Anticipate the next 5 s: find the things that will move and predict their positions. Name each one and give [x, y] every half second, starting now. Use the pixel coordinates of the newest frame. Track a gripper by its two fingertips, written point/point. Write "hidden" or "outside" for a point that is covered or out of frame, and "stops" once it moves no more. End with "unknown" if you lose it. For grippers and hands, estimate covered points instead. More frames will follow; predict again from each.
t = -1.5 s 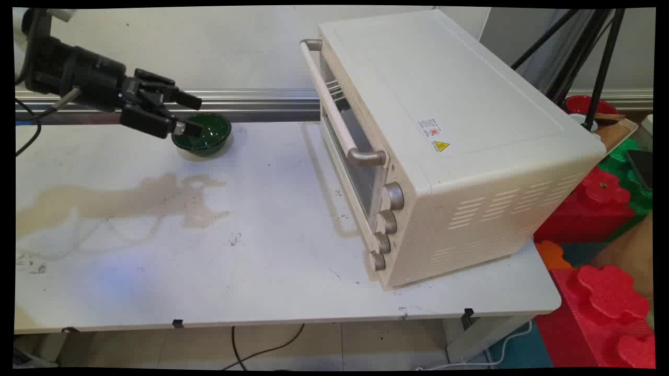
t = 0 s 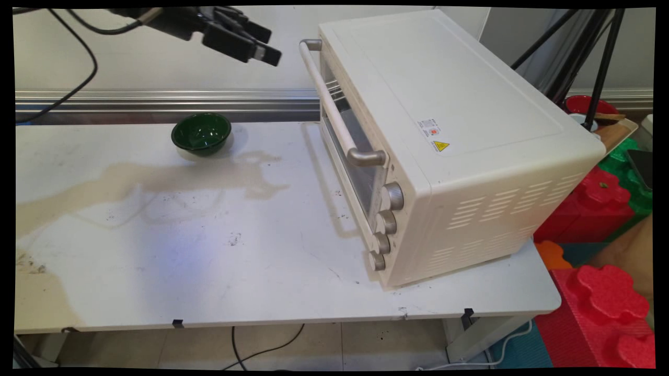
glass oven door with handle: [347, 137] [347, 137] [347, 137] [347, 137] [347, 137] [346, 137] [340, 139] [329, 142] [317, 147] [306, 154] [298, 161]
black robot gripper: [278, 60]/[270, 37] [303, 66]/[294, 44] [325, 73]/[316, 52] [332, 76]/[322, 62] [339, 84]/[330, 74] [342, 96]/[336, 86] [335, 106]/[329, 97] [318, 116]/[312, 108] [296, 133]/[292, 125] [279, 153]/[276, 144] [266, 169]/[263, 158]

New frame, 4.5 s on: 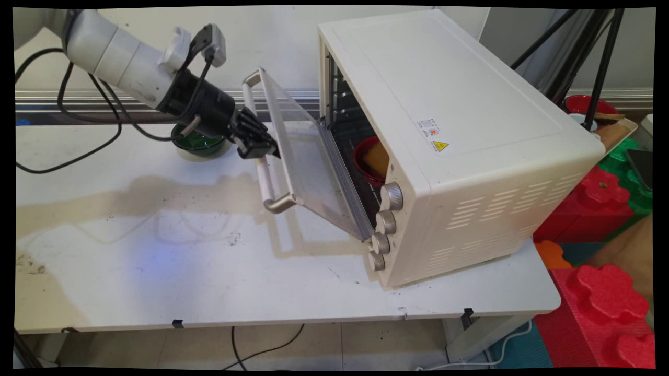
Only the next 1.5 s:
glass oven door with handle: [305, 155] [298, 161] [292, 167] [290, 171]
black robot gripper: [278, 155]/[275, 145] [266, 170]/[263, 159] [257, 182]/[255, 171] [253, 188]/[251, 178]

